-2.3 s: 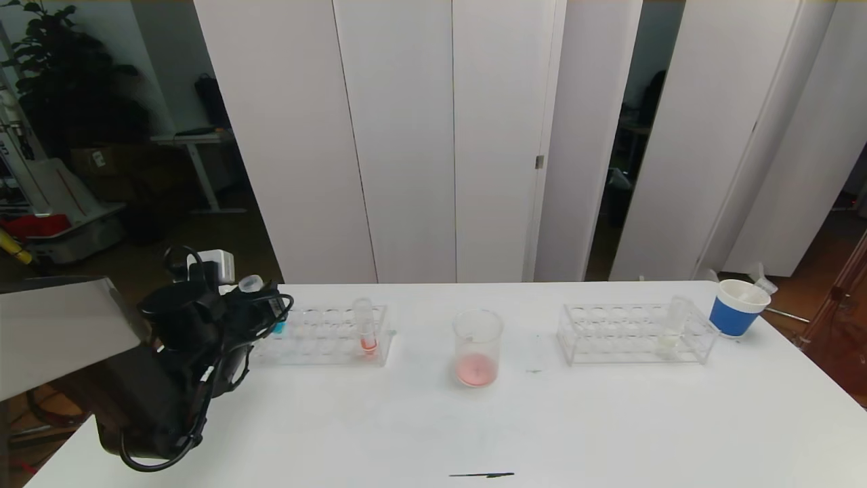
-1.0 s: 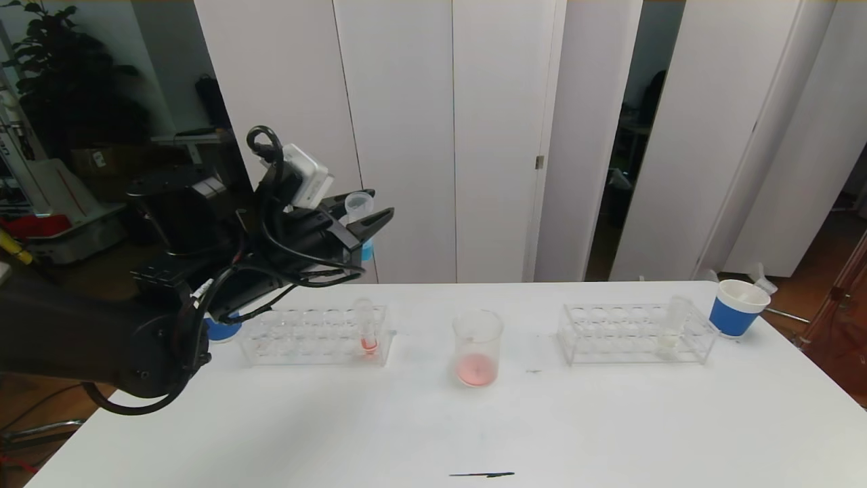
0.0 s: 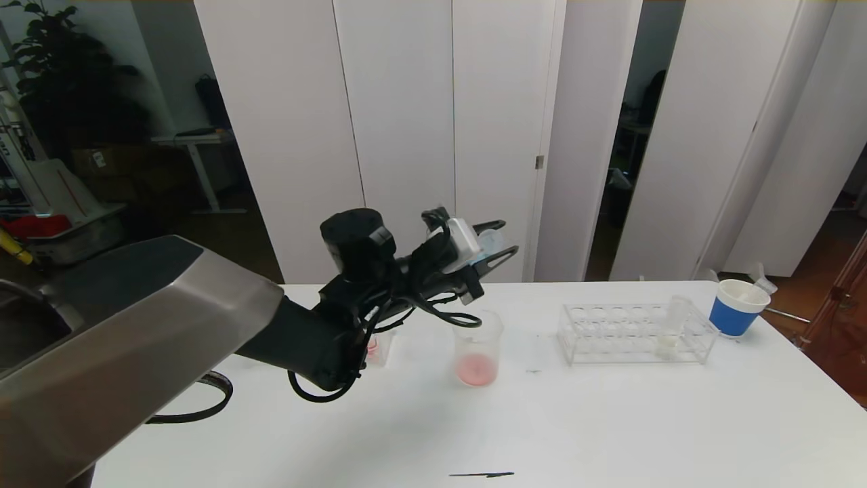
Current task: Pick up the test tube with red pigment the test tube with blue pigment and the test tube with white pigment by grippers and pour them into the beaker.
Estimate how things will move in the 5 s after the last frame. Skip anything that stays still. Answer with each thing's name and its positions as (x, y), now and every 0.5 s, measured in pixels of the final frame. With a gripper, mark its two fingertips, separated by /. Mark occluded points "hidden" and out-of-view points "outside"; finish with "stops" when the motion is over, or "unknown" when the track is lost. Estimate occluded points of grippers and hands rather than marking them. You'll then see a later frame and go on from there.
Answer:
test tube with blue pigment: (484, 247) (479, 254) (464, 261) (455, 267) stops
black robot gripper: (505, 222)/(518, 248) (498, 232)/(508, 255) (483, 239)/(493, 260) (475, 247)/(484, 266) (474, 253)/(480, 272) stops

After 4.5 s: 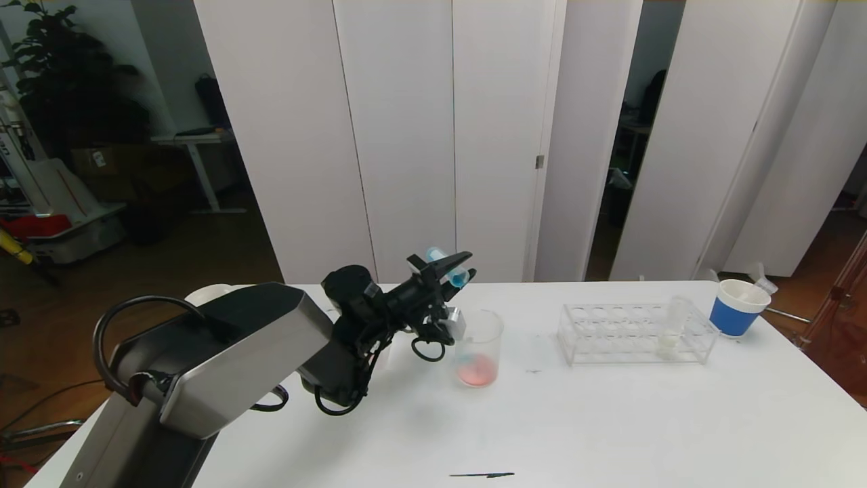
test tube with blue pigment: (447, 267) (448, 267) (448, 264) (452, 259) (451, 255) (451, 254) (448, 252) (442, 246) (434, 237) (427, 228) (402, 213)
black robot gripper: (471, 253)/(475, 271) (473, 253)/(477, 271) (474, 251)/(478, 268) (478, 246)/(481, 263) (478, 242)/(481, 259) (477, 241)/(480, 259) (475, 239)/(478, 257) (467, 231)/(470, 249) (454, 218)/(460, 237) (442, 205)/(449, 225) (402, 191)/(421, 207)

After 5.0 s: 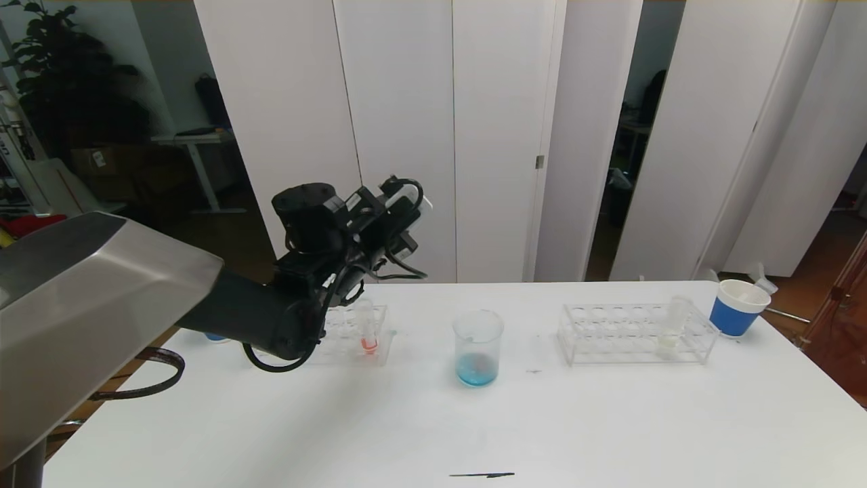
test tube with blue pigment: (402, 213) (379, 219) (341, 218) (229, 194) (190, 232) (197, 266) (206, 286) (214, 300) (219, 310) stops
black robot gripper: (402, 191)/(421, 207) (374, 190)/(403, 191) (328, 187)/(359, 187) (212, 162)/(241, 164) (173, 206)/(202, 203) (177, 243)/(205, 241) (188, 262)/(219, 260) (193, 269)/(234, 265) (184, 255)/(235, 252) (167, 230)/(225, 229) outside

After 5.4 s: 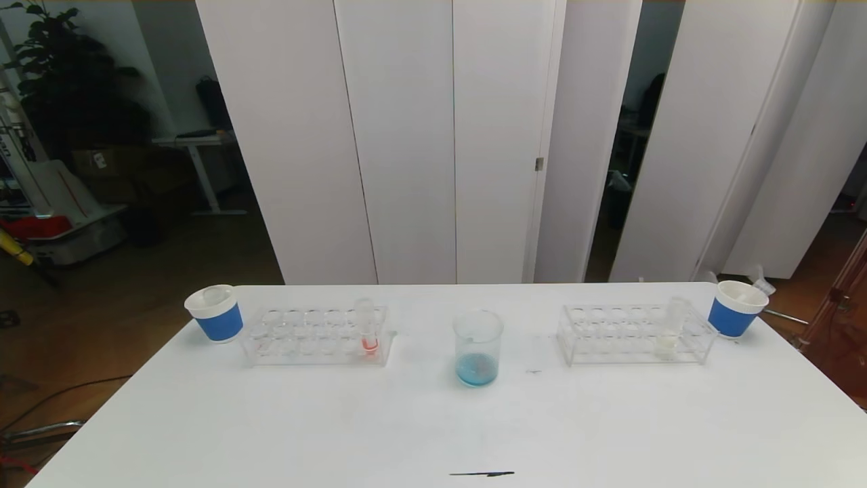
black robot gripper: outside outside outside outside outside outside outside outside (232, 313)/(308, 321) (251, 317)/(324, 322) (283, 322)/(353, 324)

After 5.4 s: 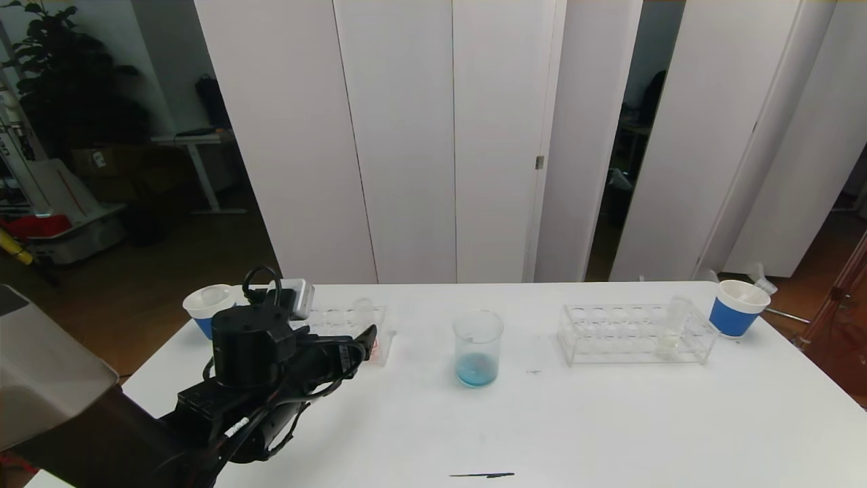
test tube with red pigment: (366, 328) (366, 328) (366, 328) (366, 328) (365, 328) (363, 328) (362, 326) (358, 312) (358, 274) (387, 234) (426, 231)
black robot gripper: (309, 327)/(375, 325) (325, 318)/(385, 317) (330, 314)/(387, 312) (333, 311)/(387, 309) (341, 309)/(381, 307) (349, 309)/(375, 308) (349, 308)/(375, 306) (344, 294)/(371, 292) (344, 256)/(372, 255) (376, 213)/(405, 217) (426, 206)/(448, 222)

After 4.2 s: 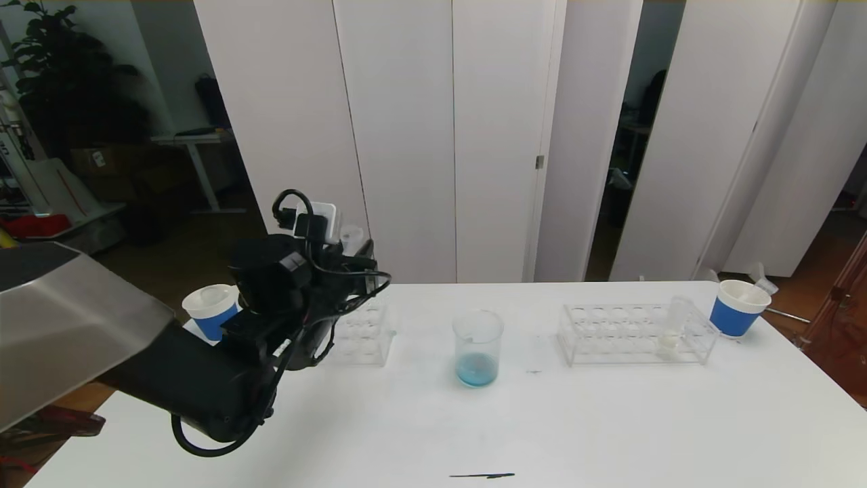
test tube with red pigment: (358, 259) (406, 221) (439, 237) (460, 257) (457, 271) (454, 271) (454, 269) (453, 266) (453, 263) (453, 260) (454, 256)
black robot gripper: (344, 241)/(373, 240) (397, 197)/(425, 206) (444, 211)/(463, 232) (468, 238)/(481, 259) (468, 254)/(476, 277) (465, 256)/(470, 279) (467, 256)/(468, 279) (467, 254)/(467, 277) (467, 251)/(466, 274) (468, 247)/(467, 270) (469, 244)/(468, 267)

